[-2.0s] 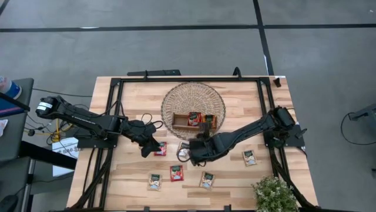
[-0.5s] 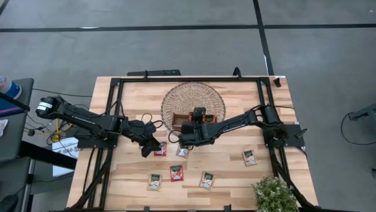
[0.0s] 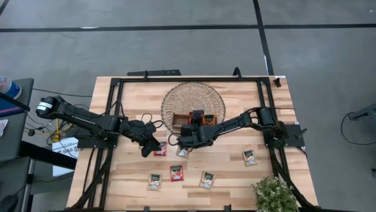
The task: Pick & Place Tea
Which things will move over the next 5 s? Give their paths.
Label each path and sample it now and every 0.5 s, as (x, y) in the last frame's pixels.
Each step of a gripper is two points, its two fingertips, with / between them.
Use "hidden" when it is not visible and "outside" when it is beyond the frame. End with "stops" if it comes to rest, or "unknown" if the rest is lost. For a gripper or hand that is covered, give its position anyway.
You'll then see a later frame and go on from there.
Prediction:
robot's left gripper: (161, 145)/(162, 149) (161, 145)/(162, 150) (161, 145)/(162, 150) (161, 145)/(162, 149) (161, 145)/(162, 149) (161, 145)/(162, 149) (159, 150)/(159, 154) (160, 149)/(161, 153) (161, 136)/(163, 141) (156, 138)/(159, 143) (161, 138)/(162, 143)
robot's right gripper: (193, 117)/(193, 117) (194, 117)/(194, 117) (194, 117)/(194, 115) (194, 118)/(194, 113) (194, 115)/(194, 111) (200, 122)/(200, 117) (201, 147)/(200, 143) (215, 132)/(215, 132) (228, 125)/(228, 125) (227, 127)/(227, 127) (224, 128)/(224, 128)

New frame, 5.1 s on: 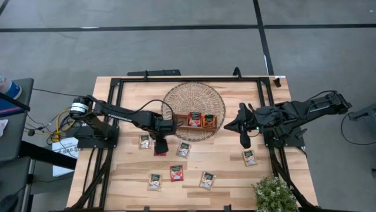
red tea packet: (160, 148) (160, 148) (160, 148) (160, 147) (160, 146) (163, 145) (167, 141) (179, 134) (181, 130) stops
robot's left gripper: (162, 138)/(164, 144) (160, 137)/(162, 146) (161, 139)/(162, 148) (161, 140)/(161, 148) (161, 142)/(161, 147) (163, 141)/(163, 142) (166, 138)/(166, 138) (178, 129)/(178, 129) (179, 124)/(179, 124) stops
robot's right gripper: (224, 128)/(224, 128) (224, 128)/(224, 128) (223, 127)/(223, 127) (223, 127)/(223, 127) (223, 127)/(223, 127) (223, 127)/(223, 127) (213, 135)/(213, 135) (197, 137)/(196, 133) (192, 126)/(192, 123) (185, 125)/(186, 122) (184, 127)/(185, 123)

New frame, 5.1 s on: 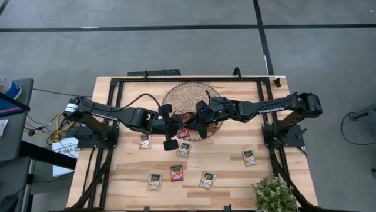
red tea packet: (183, 132) (185, 132) (185, 133) (187, 132) (190, 125) (193, 116) (195, 106) (195, 111) (195, 116) stops
robot's left gripper: (181, 127)/(181, 127) (183, 128)/(183, 128) (183, 128)/(183, 128) (183, 127)/(184, 128) (176, 124)/(178, 130) (160, 126)/(163, 132) (157, 127)/(159, 133) (155, 123)/(158, 129) stops
robot's right gripper: (184, 127)/(185, 123) (184, 127)/(185, 123) (184, 126)/(184, 126) (185, 127)/(185, 127) (188, 122)/(188, 122) (192, 110)/(192, 110) (198, 105)/(198, 105) (196, 112)/(196, 112) (197, 114)/(197, 114) stops

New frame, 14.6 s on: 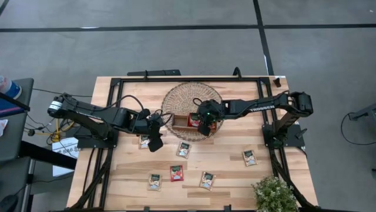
robot's left gripper: (161, 129)/(163, 135) (161, 129)/(163, 135) (161, 129)/(163, 135) (162, 129)/(164, 135) (160, 140)/(162, 146) (168, 155)/(171, 160) (172, 161)/(175, 167) (175, 158)/(176, 164) (176, 164)/(177, 170) (175, 165)/(176, 172) (175, 162)/(177, 168)
robot's right gripper: (199, 119)/(199, 119) (201, 122)/(201, 122) (201, 123)/(201, 122) (202, 124)/(203, 119) (207, 149)/(206, 142) (226, 143)/(224, 140) (239, 131)/(238, 129) (247, 126)/(245, 124) (248, 126)/(246, 123) (240, 132)/(239, 130) (240, 132)/(239, 130)

